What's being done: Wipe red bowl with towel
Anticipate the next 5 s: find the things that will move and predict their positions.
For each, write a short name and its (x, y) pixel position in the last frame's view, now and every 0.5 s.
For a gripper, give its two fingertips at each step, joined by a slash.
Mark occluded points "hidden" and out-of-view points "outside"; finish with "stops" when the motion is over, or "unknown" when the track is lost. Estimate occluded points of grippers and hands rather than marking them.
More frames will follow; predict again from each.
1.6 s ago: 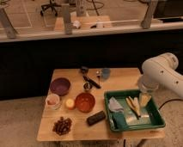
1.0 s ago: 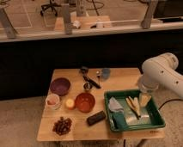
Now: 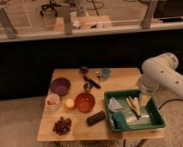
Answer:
robot's right gripper: (141, 106)/(136, 86) (141, 106)/(136, 86) (138, 110)/(133, 90) (133, 111)/(129, 92) (127, 112)/(123, 93) (123, 108)/(121, 96) (122, 108)/(119, 97) (120, 109)/(117, 98) (118, 110)/(115, 99) (117, 113)/(114, 97) (115, 110)/(114, 102)

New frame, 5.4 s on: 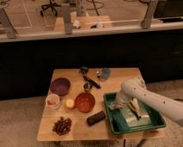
light grey towel: (115, 106) (115, 97) (113, 90) (109, 88) (105, 91) (100, 94) (96, 95) (99, 93) (101, 93) stops
robot's right gripper: (115, 106)/(115, 105) (115, 100)/(115, 99) (113, 88)/(112, 87) (111, 87)/(111, 86) (108, 91)/(108, 89) (100, 94)/(100, 93) (98, 95)/(97, 94) (99, 94)/(99, 93) (102, 93)/(102, 92) stops

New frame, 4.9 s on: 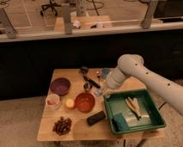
light grey towel: (101, 93) (101, 93) (101, 93) (101, 93) (101, 93) (101, 93) (97, 94) (94, 95) (94, 95) (94, 95) (91, 95)
robot's right gripper: (102, 93)/(102, 92) (102, 93)/(102, 92) (102, 93)/(102, 92) (102, 94)/(102, 92) (102, 94)/(102, 92) (102, 94)/(102, 92) (98, 94)/(98, 93) (95, 95)/(95, 94) stops

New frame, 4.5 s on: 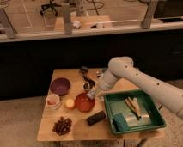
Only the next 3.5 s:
light grey towel: (94, 95) (91, 95) (87, 96) (84, 97) (83, 103) (83, 106) (84, 104) (84, 100)
robot's right gripper: (95, 95)/(95, 94) (95, 95)/(95, 94) (93, 95)/(93, 93) (85, 96)/(84, 95) (83, 102)/(82, 101) (84, 106)/(83, 105) (87, 103)/(87, 102) (85, 99)/(85, 98)

